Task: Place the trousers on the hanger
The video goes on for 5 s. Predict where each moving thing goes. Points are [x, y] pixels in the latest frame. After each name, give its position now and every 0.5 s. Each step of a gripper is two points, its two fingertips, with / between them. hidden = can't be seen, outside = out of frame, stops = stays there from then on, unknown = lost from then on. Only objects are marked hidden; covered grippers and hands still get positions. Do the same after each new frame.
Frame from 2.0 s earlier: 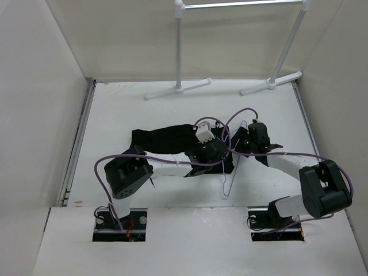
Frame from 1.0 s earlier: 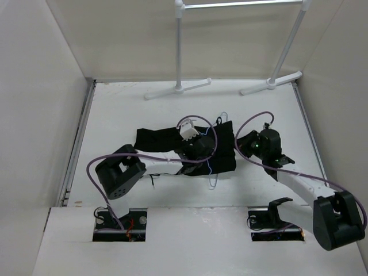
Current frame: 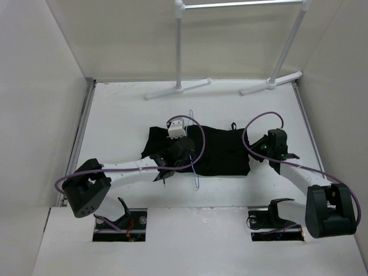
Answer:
black trousers: [197, 151] [200, 149] [206, 141] [207, 149] [206, 162] [205, 162] [207, 157] [208, 154] stops
light blue wire hanger: [193, 149] [199, 144] [212, 128] [203, 144] [187, 167] [188, 166] [189, 161] [190, 158] stops
robot's left gripper: [186, 138]/[188, 138] [198, 129]/[199, 129] [213, 95]/[214, 95] [217, 103]/[218, 103] [205, 102]/[206, 102] [145, 124]/[147, 123] [145, 141]/[147, 140] [146, 143]/[148, 142] [149, 154]/[154, 151] [160, 164]/[165, 156] [164, 161]/[166, 156]
robot's right gripper: [245, 149]/[245, 149] [244, 134]/[249, 138] [222, 131]/[228, 131] [204, 136]/[206, 136] [202, 131]/[203, 132] [180, 183]/[184, 180] [182, 177]/[188, 173] [184, 175]/[190, 171] [180, 165]/[182, 165] [188, 160]/[191, 159] [191, 159]/[194, 158]

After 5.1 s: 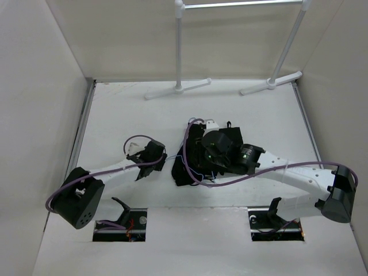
black trousers: [208, 154] [207, 153] [207, 152] [207, 152] [203, 144] [195, 133] [196, 110] [220, 94] [256, 72] [243, 70] [251, 69]
light blue wire hanger: [191, 155] [188, 153] [190, 148] [197, 143] [204, 128] [207, 112] [213, 84] [234, 65] [264, 42] [263, 38] [266, 42]
robot's left gripper: [164, 161]/[166, 156] [162, 153]/[163, 151] [165, 135]/[165, 133] [171, 120]/[172, 119] [188, 93]/[190, 92] [197, 73]/[200, 72] [177, 62]/[193, 55] [141, 97]/[163, 88] [132, 124]/[154, 115] [133, 133]/[153, 123] [136, 141]/[155, 130]
robot's right gripper: [191, 159]/[194, 158] [191, 159]/[194, 158] [186, 158]/[196, 156] [187, 146]/[198, 144] [190, 136]/[195, 135] [198, 118]/[198, 118] [203, 87]/[203, 87] [234, 62]/[234, 62] [257, 39]/[257, 39] [261, 35]/[261, 35] [257, 36]/[264, 47]

